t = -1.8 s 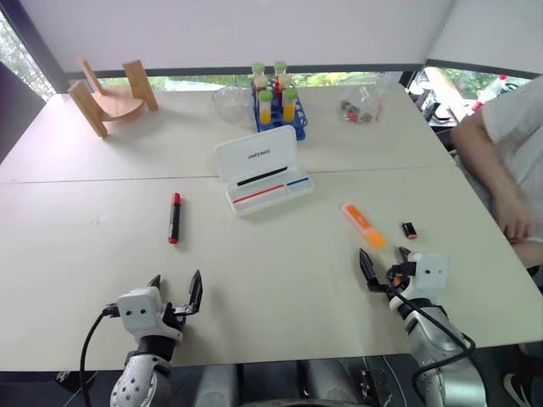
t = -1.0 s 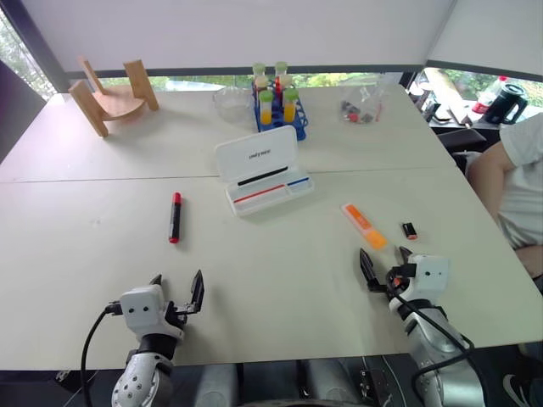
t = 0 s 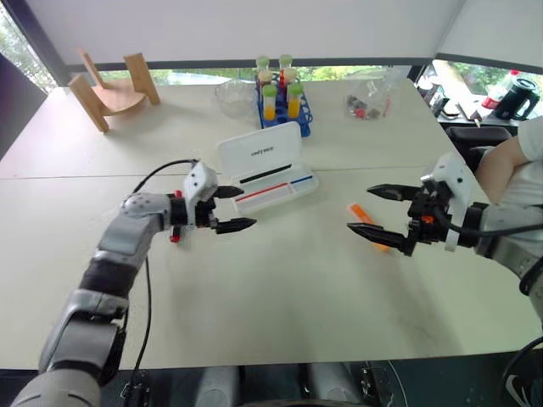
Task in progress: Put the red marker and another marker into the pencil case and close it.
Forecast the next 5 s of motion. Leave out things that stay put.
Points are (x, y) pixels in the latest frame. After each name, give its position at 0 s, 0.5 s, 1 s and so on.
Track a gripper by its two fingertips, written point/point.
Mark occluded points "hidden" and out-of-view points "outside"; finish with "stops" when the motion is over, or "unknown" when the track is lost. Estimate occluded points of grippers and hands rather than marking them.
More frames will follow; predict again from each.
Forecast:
translucent white pencil case: (264, 172) (264, 189) (264, 205) (263, 215) stops
red and black marker: (175, 218) (175, 218) (175, 218) hidden hidden (174, 207) (173, 193) (193, 191) (261, 228) (259, 224) (258, 222)
left gripper: (244, 192)/(257, 220) (245, 216)/(254, 234) (246, 240)/(251, 248) (240, 238)/(245, 257) (233, 217)/(239, 256) (205, 195)/(215, 225) (189, 183)/(197, 200) (196, 184)/(203, 193) (266, 223)/(270, 230) (228, 210)/(236, 237) (188, 211)/(201, 248)
right gripper: (346, 225)/(367, 190) (350, 215)/(372, 180) (353, 205)/(377, 171) (351, 206)/(374, 170) (348, 209)/(369, 174) (346, 212)/(366, 176) (344, 212)/(364, 176) (345, 210)/(366, 175) (351, 207)/(374, 170) (352, 213)/(377, 185) (344, 220)/(366, 202)

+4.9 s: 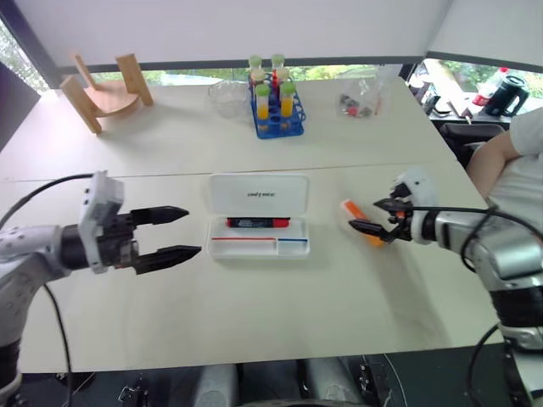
orange highlighter: (366, 226) (346, 212) (297, 221) (243, 248) (245, 246) stops
small black eraser: hidden hidden (410, 230) (410, 230) hidden (410, 230) (408, 228) (362, 231) (293, 244) (289, 248) (289, 248)
left gripper: (189, 212)/(202, 248) (182, 209)/(198, 247) (176, 210)/(193, 249) (176, 214)/(193, 253) (182, 213)/(199, 253) (196, 211)/(210, 251) (205, 208)/(217, 248) (202, 204)/(215, 243) (198, 204)/(213, 242) (187, 201)/(206, 234) (194, 187)/(206, 209)
right gripper: (348, 222)/(372, 203) (327, 210)/(341, 194) (279, 225)/(285, 209) (233, 245)/(237, 223) (248, 211)/(256, 180) (344, 197)/(368, 173) (390, 226)/(411, 218) (350, 233)/(354, 227) (284, 250)/(284, 236) (289, 237)/(289, 206) (307, 227)/(312, 187)

